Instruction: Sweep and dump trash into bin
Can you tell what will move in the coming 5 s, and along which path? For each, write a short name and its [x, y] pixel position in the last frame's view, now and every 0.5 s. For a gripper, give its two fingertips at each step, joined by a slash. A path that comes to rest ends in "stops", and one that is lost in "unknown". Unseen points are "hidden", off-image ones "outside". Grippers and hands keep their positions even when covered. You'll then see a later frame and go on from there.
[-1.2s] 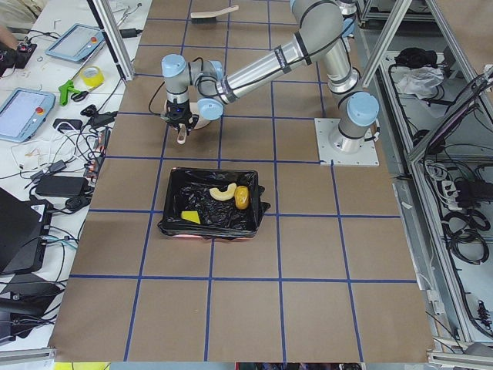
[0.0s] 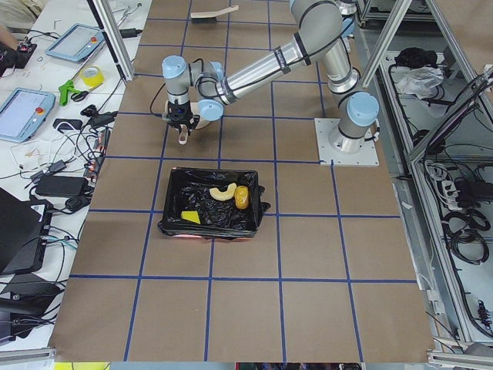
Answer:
robot's left gripper: [189, 134]/[182, 134] [189, 134]/[181, 133] [192, 132]/[178, 131] [190, 125]/[174, 122] [188, 114]/[174, 107] [195, 96]/[184, 82] [203, 82]/[194, 67] [213, 75]/[206, 59] [220, 66]/[219, 49] [228, 64]/[229, 48] [233, 66]/[236, 50]

